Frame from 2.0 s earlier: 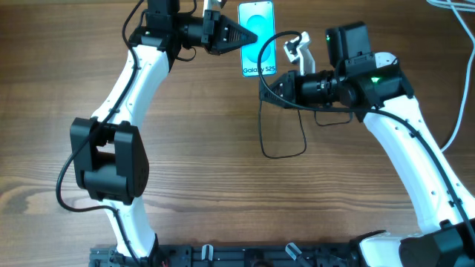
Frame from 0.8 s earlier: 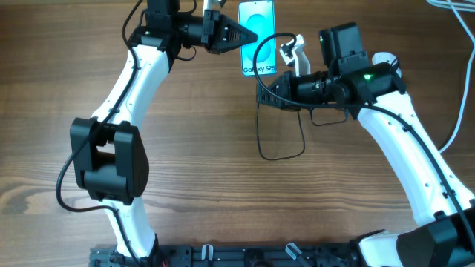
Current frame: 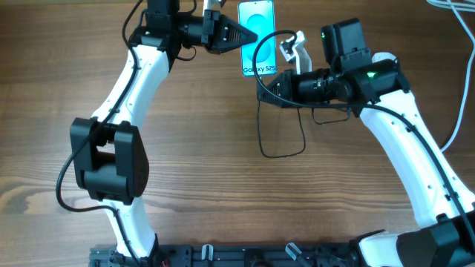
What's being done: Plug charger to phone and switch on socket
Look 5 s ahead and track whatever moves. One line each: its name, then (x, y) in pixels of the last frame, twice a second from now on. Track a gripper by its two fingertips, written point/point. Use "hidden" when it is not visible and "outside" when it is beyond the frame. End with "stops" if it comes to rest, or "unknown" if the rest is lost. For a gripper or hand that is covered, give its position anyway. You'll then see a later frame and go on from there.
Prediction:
blue Galaxy S25 phone: (258, 38) (257, 38) (257, 38) (256, 37) (255, 37) (252, 45) (239, 84) (248, 103) (247, 106) stops
black charger cable plug: (259, 82) (259, 82) (258, 81) (258, 80) (258, 80) (256, 87) (244, 118) (248, 134) stops
robot's left gripper: (255, 38)/(255, 38) (255, 38)/(255, 38) (255, 38)/(255, 38) (255, 38)/(255, 38) (252, 36)/(252, 36) (254, 36)/(254, 36) (242, 87)/(242, 87) (248, 105)/(249, 105) (231, 104)/(250, 101) (175, 69)/(207, 62) (164, 52)/(198, 45)
robot's right gripper: (259, 96)/(259, 96) (259, 96)/(259, 96) (259, 95)/(259, 95) (259, 94)/(260, 94) (258, 87)/(259, 87) (252, 87)/(269, 86) (267, 109)/(299, 113) (266, 117)/(297, 123) (268, 115)/(299, 124) (365, 73)/(396, 99) (427, 73)/(449, 103)

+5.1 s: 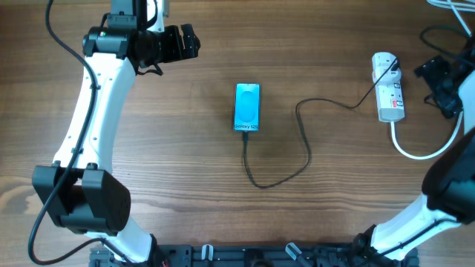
robot's right gripper: (422, 76)/(444, 106) (403, 85)/(425, 110) (400, 83)/(421, 108) (394, 89)/(415, 115) (424, 85)/(449, 120) (388, 143)/(417, 174) (387, 145)/(413, 178) (387, 146)/(413, 179) (370, 140)/(408, 156) (342, 139)/(380, 133) (321, 154)/(359, 135)

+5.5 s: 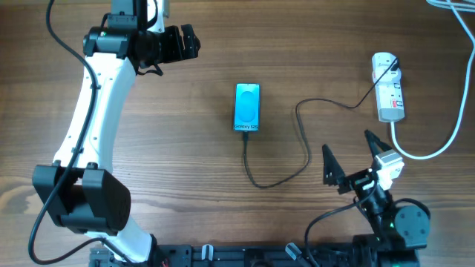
robot's left gripper: (164, 52)/(198, 45) (164, 52)/(198, 45) (164, 52)/(198, 45) (164, 52)/(198, 45) (164, 52)/(198, 45) (161, 57)/(196, 49) (145, 96)/(183, 94) (138, 134)/(176, 135) (132, 144)/(171, 145) (128, 134)/(169, 138) (129, 141)/(168, 142)
robot's right gripper: (325, 145)/(365, 131) (336, 138)/(375, 134) (339, 138)/(381, 134) stops

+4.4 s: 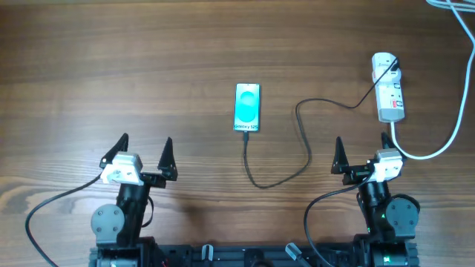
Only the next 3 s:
robot's left gripper: (127, 134)/(168, 138) (129, 140)/(168, 142) (127, 141)/(167, 142) (119, 143)/(159, 141) stops

